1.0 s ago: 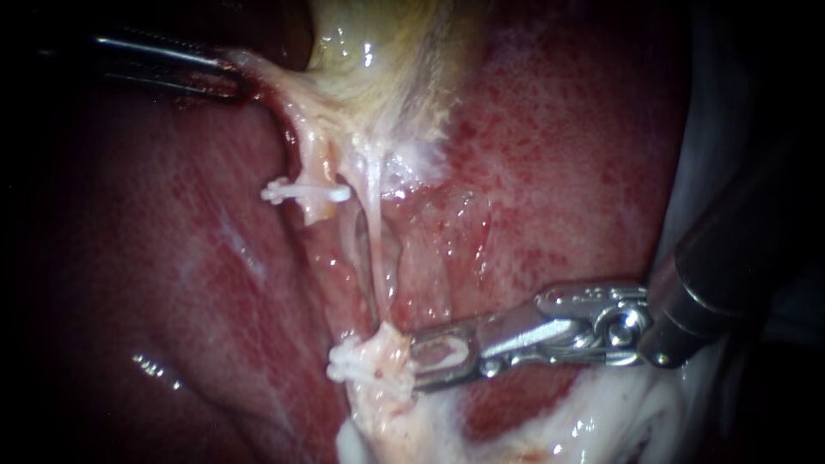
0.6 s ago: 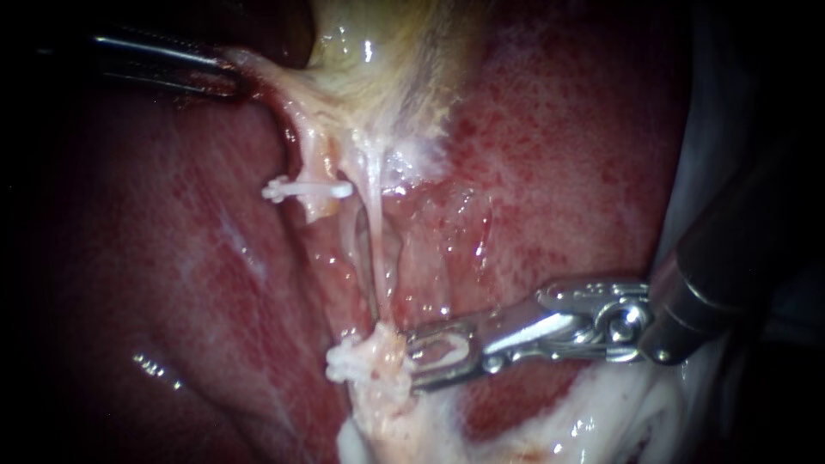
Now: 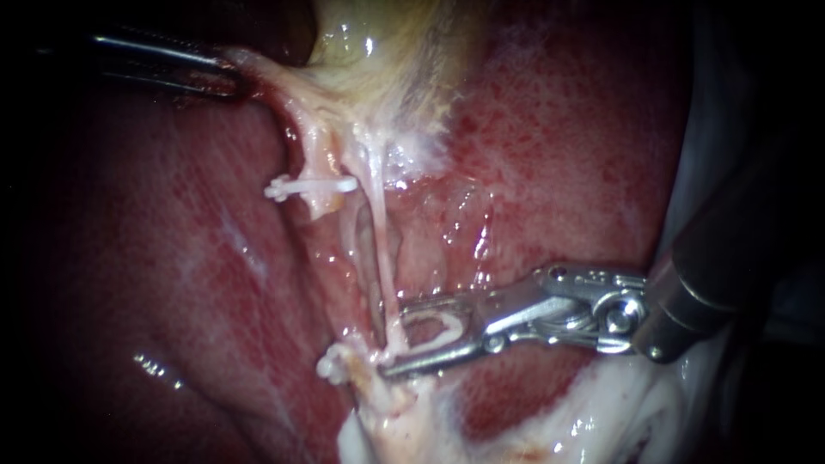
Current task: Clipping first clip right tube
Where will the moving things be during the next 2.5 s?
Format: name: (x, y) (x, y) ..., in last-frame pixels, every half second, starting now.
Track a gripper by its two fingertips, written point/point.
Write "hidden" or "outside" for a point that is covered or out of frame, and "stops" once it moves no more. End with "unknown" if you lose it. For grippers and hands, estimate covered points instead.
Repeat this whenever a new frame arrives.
white surgical clip: (421, 334) (405, 336) (391, 336) (386, 338) (382, 339) (378, 340)
right gripper: (378, 316)/(383, 372) (362, 317)/(366, 378) (344, 316)/(355, 379) (338, 325)/(344, 372) (331, 335)/(334, 364) (325, 344)/(324, 357)

